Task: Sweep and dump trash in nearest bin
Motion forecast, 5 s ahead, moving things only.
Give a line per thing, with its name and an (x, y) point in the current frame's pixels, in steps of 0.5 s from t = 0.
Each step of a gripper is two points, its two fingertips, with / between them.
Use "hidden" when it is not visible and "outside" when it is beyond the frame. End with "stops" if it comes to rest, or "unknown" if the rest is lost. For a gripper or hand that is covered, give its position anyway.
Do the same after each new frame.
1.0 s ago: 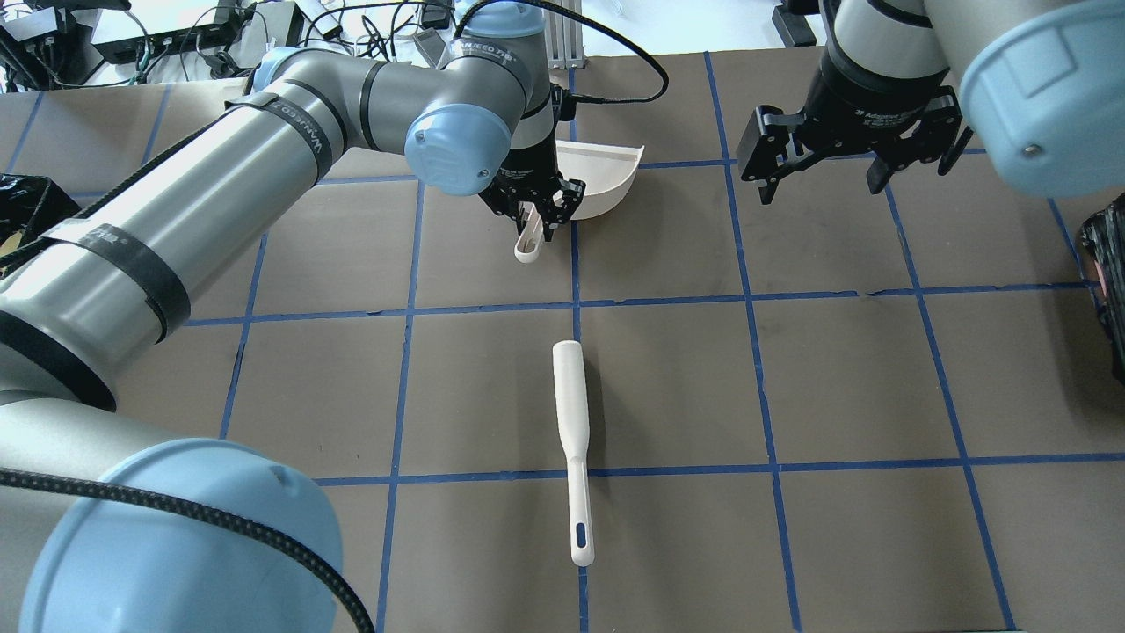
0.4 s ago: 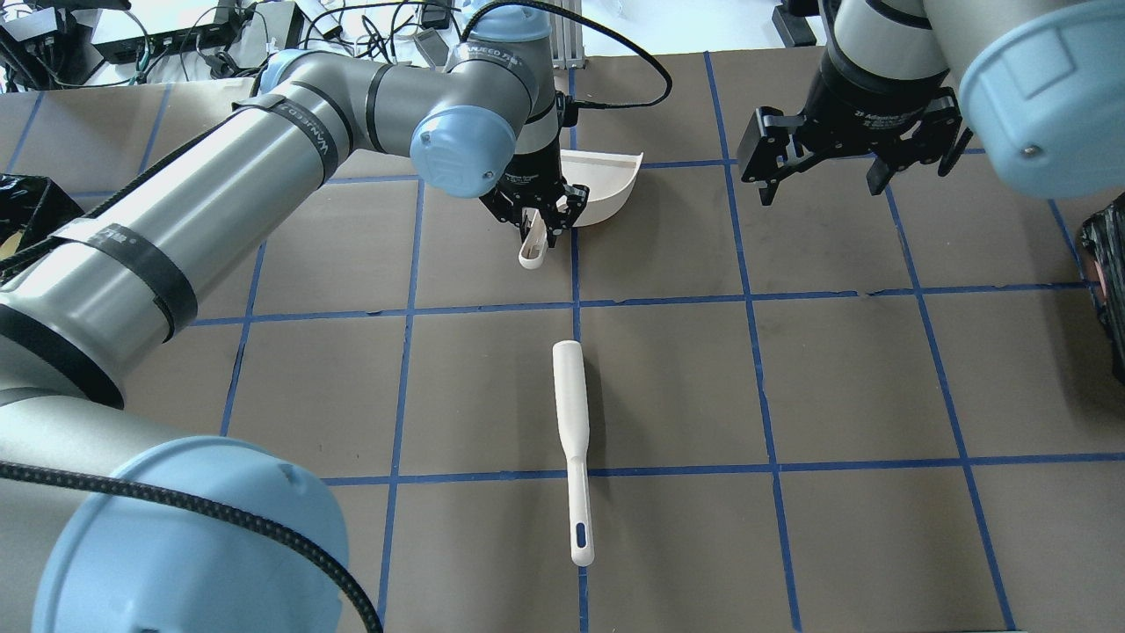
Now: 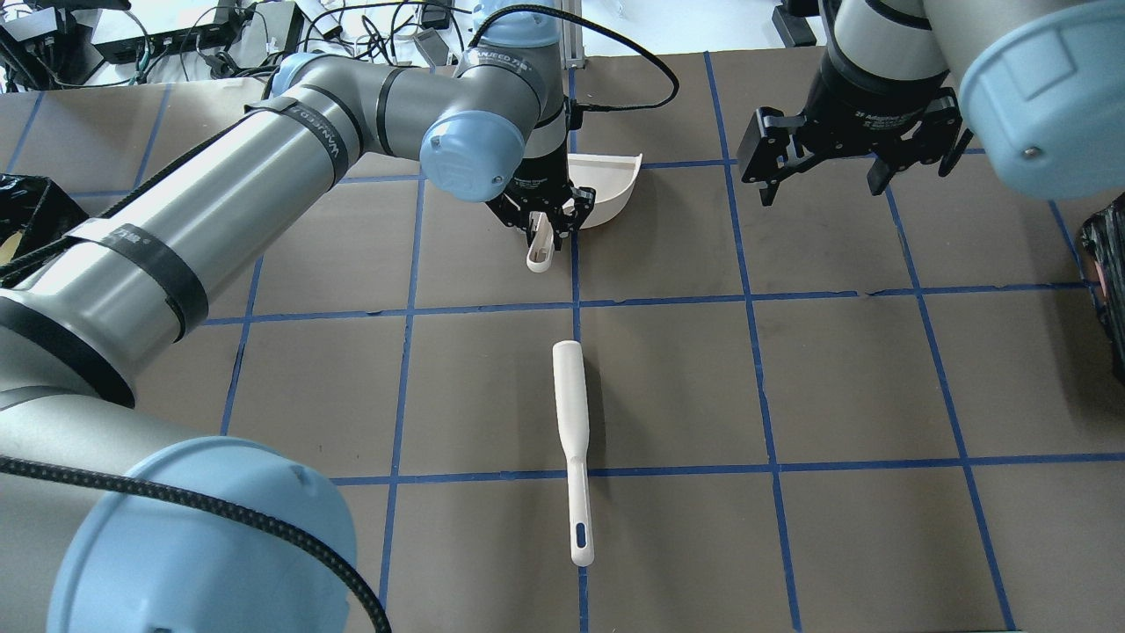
robot's left gripper: (536, 245)/(558, 247) (547, 250)/(570, 252) (550, 251)/(573, 252) (546, 248)/(579, 249) (533, 238)/(591, 241) (502, 220)/(568, 227) (434, 195)/(502, 204) (355, 180)/(430, 183) (279, 156)/(362, 153) (279, 168)/(370, 157) (270, 198)/(364, 187)

